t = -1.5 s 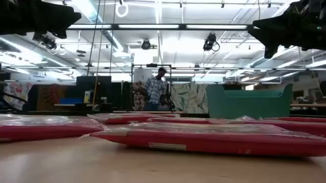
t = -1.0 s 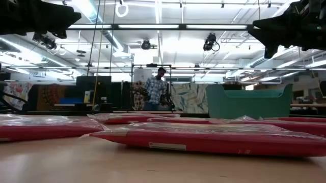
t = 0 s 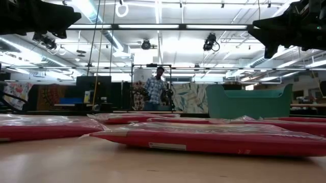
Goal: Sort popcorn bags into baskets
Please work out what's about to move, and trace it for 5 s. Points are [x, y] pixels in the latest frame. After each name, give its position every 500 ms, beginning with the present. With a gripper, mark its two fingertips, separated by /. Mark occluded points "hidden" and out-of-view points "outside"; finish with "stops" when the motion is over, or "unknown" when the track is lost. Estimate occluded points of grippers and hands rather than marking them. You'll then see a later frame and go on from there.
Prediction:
robot's left gripper: [81, 16]/[75, 11] [81, 16]/[75, 11] [81, 14]/[75, 9] outside [84, 5]/outside [99, 20]/[97, 12] [109, 62]/[110, 57] [115, 83]/[117, 81] [122, 86]/[124, 83] [121, 82]/[125, 78] [122, 83]/[127, 78]
robot's right gripper: [252, 24]/[248, 31] [252, 24]/[248, 31] [252, 24]/[248, 31] [252, 24]/[248, 31] [252, 21]/[248, 29] [255, 12]/[251, 20] [257, 7]/[253, 14] [249, 16]/[248, 21] [240, 21]/[239, 25] [229, 28]/[228, 31] [214, 33]/[215, 36]

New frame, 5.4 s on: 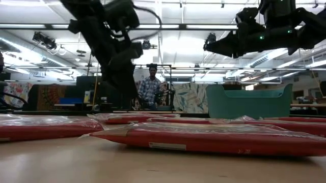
red popcorn bag: [133, 120] [133, 120] [133, 120] [132, 119] [133, 110] [153, 83] [183, 64] [198, 55] [220, 59] [238, 63] [236, 69]
robot's left gripper: [131, 101]/[136, 100] [136, 112]/[142, 115] [137, 111]/[142, 116] [130, 120]/[133, 127] [127, 114]/[127, 114] [155, 82]/[154, 83] [182, 66]/[182, 67] [196, 51]/[196, 51] [224, 62]/[224, 63] [238, 66]/[238, 66] [234, 72]/[236, 73]
robot's right gripper: [206, 47]/[207, 49] [207, 51]/[209, 52] [207, 49]/[208, 50] [207, 47]/[208, 49] [207, 48]/[207, 50] [205, 52]/[206, 53] [213, 47]/[216, 46] [225, 36]/[230, 35] [234, 15]/[240, 13] [238, 15]/[244, 14] [237, 11]/[243, 10]

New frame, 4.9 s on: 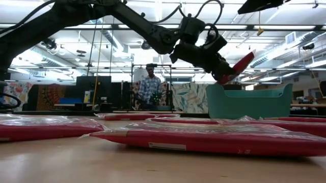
red popcorn bag: [127, 117] [127, 117] [127, 117] [127, 117] [127, 117] [127, 117] [127, 117] [125, 117] [124, 112] [148, 88] [182, 70]
robot's left gripper: [236, 71]/[236, 71] [232, 65]/[236, 68] [212, 60]/[213, 60] [190, 65]/[191, 66] [151, 93]/[151, 94] [135, 107]/[136, 110] [132, 115]/[134, 120] [129, 116]/[129, 121] [124, 118]/[123, 118] [152, 84]/[152, 85] [188, 66]/[188, 67]
robot's right gripper: [238, 12]/[244, 11] [237, 12]/[242, 11] [236, 23]/[240, 24] [223, 53]/[225, 55] [219, 61]/[221, 62] [218, 63]/[220, 64] [216, 61]/[218, 62] [216, 61]/[218, 62] [216, 60]/[217, 61] [216, 60]/[217, 62] [216, 58]/[217, 60]

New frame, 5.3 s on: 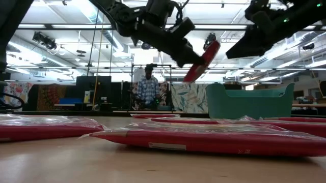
red popcorn bag: [202, 62] [224, 49] [231, 63] hidden hidden hidden hidden hidden hidden hidden hidden
robot's left gripper: [206, 60]/[206, 60] [228, 45]/[229, 45] [235, 67]/[236, 68] [232, 59]/[239, 62] [227, 60]/[231, 63] [219, 57]/[222, 60] [206, 66]/[209, 69] [179, 76]/[180, 80] [150, 97]/[150, 100] [148, 102]/[148, 105] [143, 116]/[141, 120]
robot's right gripper: [226, 54]/[227, 56] [234, 42]/[236, 45] [235, 41]/[237, 43] [235, 41]/[237, 44] [234, 39]/[236, 41] [232, 43]/[234, 43] [228, 45]/[230, 45] [228, 45]/[229, 45] [225, 43]/[227, 44] [224, 45]/[225, 46] [223, 45]/[225, 46]

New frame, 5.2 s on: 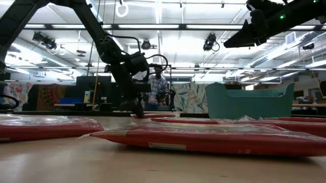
red popcorn bag: [155, 116] [157, 112] [157, 110] [155, 109] [160, 107] [166, 89] [173, 71] [179, 53] [206, 65] [232, 77] [245, 91]
robot's left gripper: [142, 117]/[141, 119] [145, 108]/[145, 108] [144, 104]/[144, 105] [141, 102]/[141, 102] [146, 98]/[146, 98] [148, 92]/[147, 92] [144, 72]/[145, 73] [142, 53]/[144, 53] [136, 53]/[137, 52] [130, 52]/[132, 51] [130, 53]/[131, 51]
robot's right gripper: [223, 45]/[225, 46] [215, 49]/[215, 50] [190, 63]/[191, 63] [168, 96]/[170, 91] [165, 107]/[167, 99] [166, 106]/[166, 105] [170, 78]/[170, 76] [185, 52]/[185, 50] [214, 55]/[214, 54] [238, 76]/[238, 75] [242, 88]/[242, 83]

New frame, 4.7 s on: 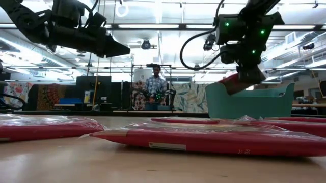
red popcorn bag: [240, 82] [246, 94] hidden hidden hidden hidden hidden hidden hidden hidden hidden
red popcorn bag: [288, 129] [288, 129] [288, 129] [288, 129] [288, 129] [288, 129] [289, 128] [289, 128] [290, 128] [292, 126] [288, 95]
robot's left gripper: [130, 52]/[131, 51] [130, 53]/[131, 52] [130, 54]/[131, 53] [124, 53]/[124, 50] [107, 43]/[106, 41] [100, 40]/[98, 38] [92, 37]/[90, 35] [92, 39]/[89, 37] stops
robot's right gripper: [241, 81]/[241, 80] [245, 88]/[244, 82] [235, 69]/[237, 66] [217, 58]/[220, 57] [200, 73]/[203, 72] [204, 76]/[209, 74] [245, 91]/[248, 88] [265, 106]/[270, 103] [299, 134]/[295, 121] [303, 136]/[300, 132] [289, 91]/[289, 91]

